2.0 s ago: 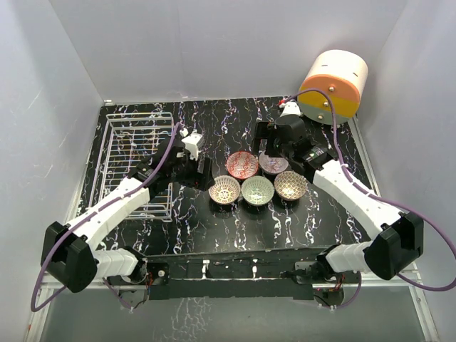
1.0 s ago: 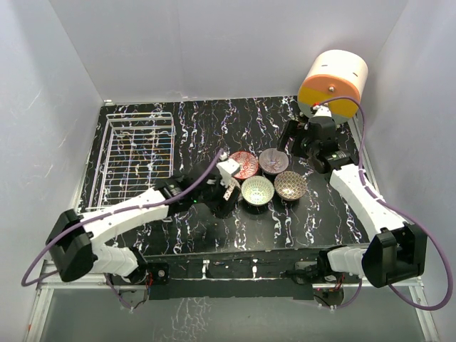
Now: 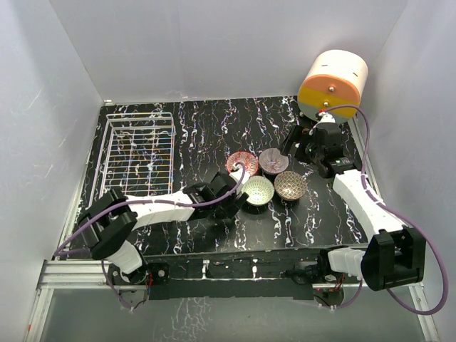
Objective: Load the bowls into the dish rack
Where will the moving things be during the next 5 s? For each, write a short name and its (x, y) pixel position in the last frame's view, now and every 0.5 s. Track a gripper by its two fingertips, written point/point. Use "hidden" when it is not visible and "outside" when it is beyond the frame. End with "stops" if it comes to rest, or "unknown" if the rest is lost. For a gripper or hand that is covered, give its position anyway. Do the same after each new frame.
cream bowl with brown pattern: hidden hidden (222, 186) hidden hidden (180, 125) (147, 128) (154, 132) (157, 134) stops
left gripper: (244, 194)/(229, 216) (242, 197)/(231, 212) (236, 195)/(232, 202) (232, 186)/(229, 191) (227, 171)/(224, 177) (194, 128)/(191, 132) (153, 119)/(151, 124) (154, 122)/(151, 126) (156, 124)/(153, 128) stops

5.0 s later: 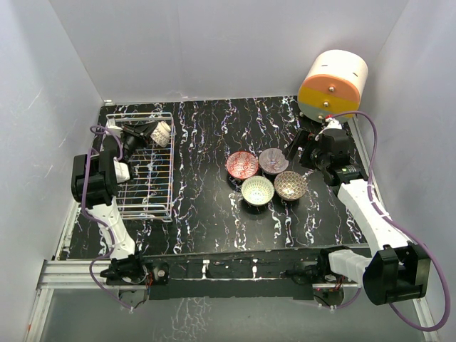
cream bowl with brown pattern: (160, 134) (158, 136) (158, 139) (153, 138) (152, 138) (152, 138) (157, 139) (158, 139) (158, 140) (156, 143) (154, 145)
left gripper: (157, 123)/(155, 127) (153, 125)/(148, 133) (154, 123)/(147, 147) (151, 124)/(140, 148) (155, 125)/(139, 149) (156, 127)/(139, 149) (161, 127)/(143, 148) (162, 129)/(144, 150) (160, 130)/(142, 151) (154, 134)/(136, 154) (151, 134)/(134, 153)

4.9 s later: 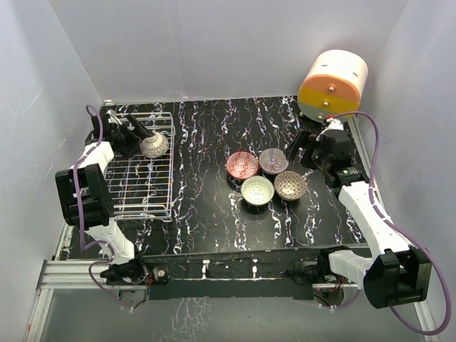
left gripper: (152, 135)/(134, 155) (150, 128)/(135, 148) (153, 125)/(139, 146) (154, 121)/(138, 139) (163, 120)/(150, 134) (232, 149)/(227, 170) (271, 187)/(256, 208) (277, 202)/(259, 218) (273, 204)/(260, 215) (265, 202)/(260, 206) (262, 198)/(259, 203)
right gripper: (287, 157)/(304, 167) (287, 157)/(304, 167) (287, 157)/(304, 167) (287, 157)/(304, 167) (287, 157)/(305, 167) (290, 155)/(307, 165) (295, 152)/(311, 162) (298, 152)/(314, 162) stops

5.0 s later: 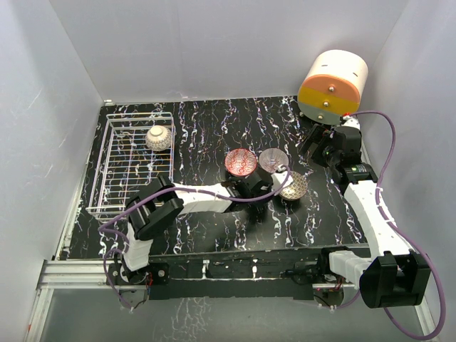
green patterned bowl: hidden hidden (180, 136) (134, 131) (134, 132) (134, 144) (134, 147) (133, 148) (134, 147) (135, 146) (141, 145)
left gripper: (262, 198)/(259, 202) (258, 189)/(254, 194) (192, 132)/(189, 136) (138, 118)/(135, 123) (133, 120)/(130, 125) (131, 131)/(128, 136) (132, 135)/(128, 140) (130, 136)/(127, 141) (129, 135)/(126, 140) (131, 134)/(128, 139) (138, 132)/(135, 137)

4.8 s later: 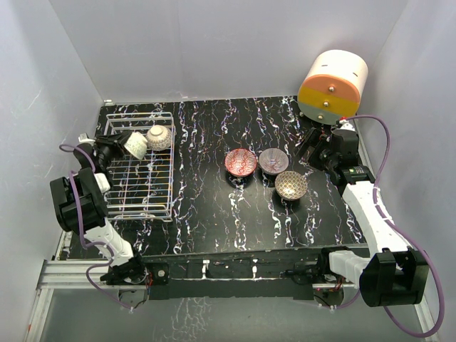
green patterned bowl: (135, 145) (153, 147) (158, 151) (155, 153) (155, 154) (158, 154) (159, 154) (159, 155) (157, 157) (156, 161) (155, 178)
left gripper: (132, 132)/(129, 137) (151, 133)/(148, 137) (158, 136)/(154, 141) (156, 139)/(152, 143) (154, 140)/(151, 144) (156, 140)/(153, 144) (155, 140)/(149, 154) (152, 141)/(145, 164) (144, 148)/(137, 170) (143, 150)/(133, 173) (143, 153)/(131, 175)

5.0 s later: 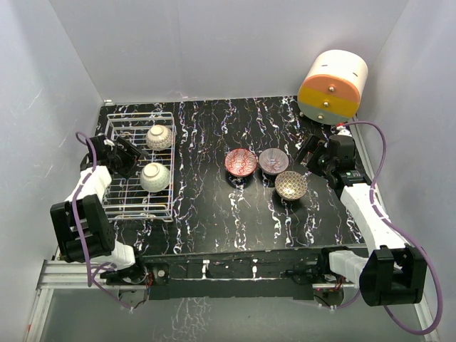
green patterned bowl: (155, 177) (153, 181) (153, 181) (153, 181) (153, 181) (153, 181) (153, 182) (153, 190) (153, 198) stops
left gripper: (143, 153)/(132, 176) (137, 144)/(123, 164) (145, 152)/(129, 171) (155, 162)/(138, 178) (158, 156)/(140, 171) (161, 158)/(143, 170) (162, 161)/(144, 172) (162, 170)/(144, 178) (161, 177)/(142, 187) (159, 172)/(140, 183) (183, 138)/(179, 157)

